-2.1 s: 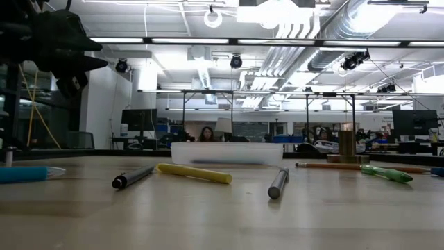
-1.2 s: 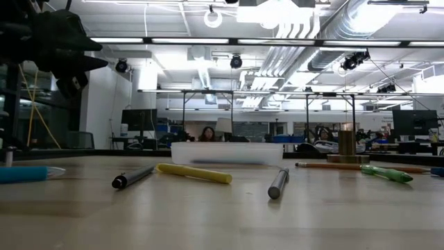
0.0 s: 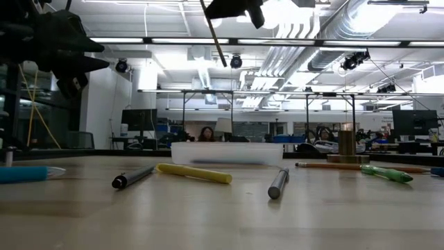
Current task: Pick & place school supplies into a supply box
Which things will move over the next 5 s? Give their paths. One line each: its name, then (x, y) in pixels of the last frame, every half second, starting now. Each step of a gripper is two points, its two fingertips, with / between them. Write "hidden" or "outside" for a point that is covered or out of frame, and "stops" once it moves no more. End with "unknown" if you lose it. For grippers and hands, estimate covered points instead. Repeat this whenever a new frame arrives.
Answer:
yellow pencil: (212, 29) (211, 29) (202, 22) (191, 14) (180, 6) (178, 2) (177, 2) (175, 7) (174, 9) (176, 12) (177, 16)
robot's left gripper: (108, 66)/(102, 49) (116, 49)/(110, 32) (121, 22)/(114, 3) outside outside outside outside outside outside outside outside
robot's right gripper: (205, 14)/(205, 14) (206, 16)/(206, 16) outside outside outside outside outside outside outside outside outside

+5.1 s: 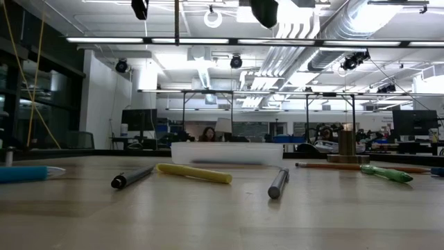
yellow pencil: (177, 17) (187, 31) (201, 45) (217, 70) (225, 91) (224, 102) (222, 103) (227, 112) (229, 120) (227, 125) (229, 130)
robot's left gripper: outside outside (216, 17)/(216, 17) (233, 54)/(233, 54) (241, 76)/(241, 76) (242, 87)/(242, 87) (239, 90)/(239, 89) (243, 100)/(243, 100) (243, 110)/(243, 110) (239, 119)/(240, 119) (239, 129)/(239, 129)
robot's right gripper: outside (293, 39)/(294, 42) (362, 56)/(362, 58) (409, 47)/(409, 48) (416, 44)/(416, 45) (407, 45)/(407, 46) (405, 75)/(405, 76) (392, 77)/(392, 79) (384, 74)/(384, 76) (379, 66)/(378, 68) (387, 65)/(386, 67)

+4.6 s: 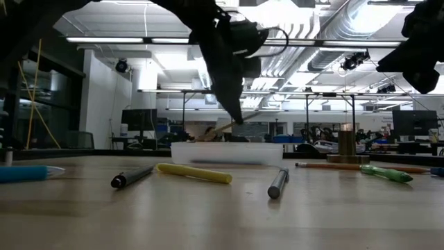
robot's left gripper: (239, 122)/(239, 122) (239, 129)/(239, 129) (238, 129)/(238, 129) (238, 129)/(238, 129) (241, 128)/(241, 128) (226, 82)/(227, 81) (201, 52)/(202, 49) (181, 23)/(182, 20) (152, 27)/(153, 23) (135, 34)/(135, 30) (125, 47)/(124, 42)
robot's right gripper: (379, 66)/(379, 68) (389, 65)/(388, 67) (384, 80)/(383, 82) (382, 80)/(381, 82) (382, 79)/(381, 81) (371, 68)/(370, 70) (366, 53)/(366, 56) (365, 38)/(365, 40) (363, 36)/(362, 38) (348, 32)/(347, 35) (327, 48)/(327, 50)

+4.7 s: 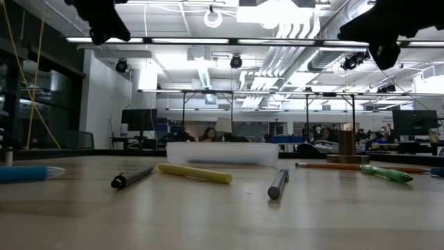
robot's left gripper: (130, 41)/(129, 36) (124, 53)/(123, 48) (119, 73)/(118, 68) (115, 90)/(114, 85) (114, 101)/(113, 97) (114, 107)/(112, 103) stops
robot's right gripper: (338, 33)/(337, 35) (318, 56)/(319, 58) (317, 79)/(318, 81) (330, 112)/(330, 113) (326, 116)/(328, 117) (322, 117)/(327, 122) (339, 156)/(340, 157) (335, 165)/(337, 164) (333, 165)/(334, 164) (334, 176)/(337, 174) (333, 176)/(335, 175)

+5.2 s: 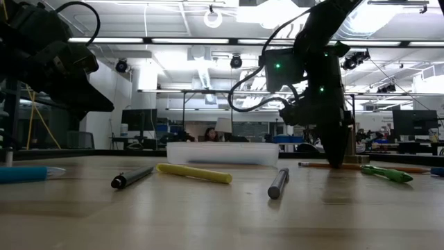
orange pencil with eraser: (364, 167) (365, 160) (366, 153) (313, 92) (261, 32) (269, 4) (254, 17) (237, 32) (232, 41) (227, 56) (222, 81)
robot's right gripper: (333, 176)/(335, 175) (337, 176)/(337, 176) (337, 154)/(337, 154) (315, 118)/(315, 118) (241, 21)/(241, 21) outside (234, 6)/(234, 6) (230, 22)/(230, 22) (229, 20)/(229, 21) (212, 45)/(213, 46) (199, 75)/(199, 75)

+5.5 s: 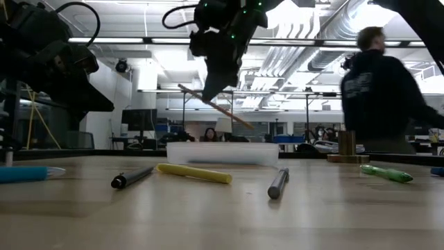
orange pencil with eraser: (216, 107) (222, 116) (225, 129) (225, 149) (228, 160) stops
robot's right gripper: (202, 101)/(202, 101) (209, 115)/(209, 115) (212, 124)/(212, 124) (210, 125)/(211, 126) (202, 118)/(203, 119) (180, 74)/(181, 78) (206, 52)/(208, 56) (228, 73)/(231, 75) (253, 82)/(258, 83) (254, 79)/(261, 80) (250, 100)/(270, 101)

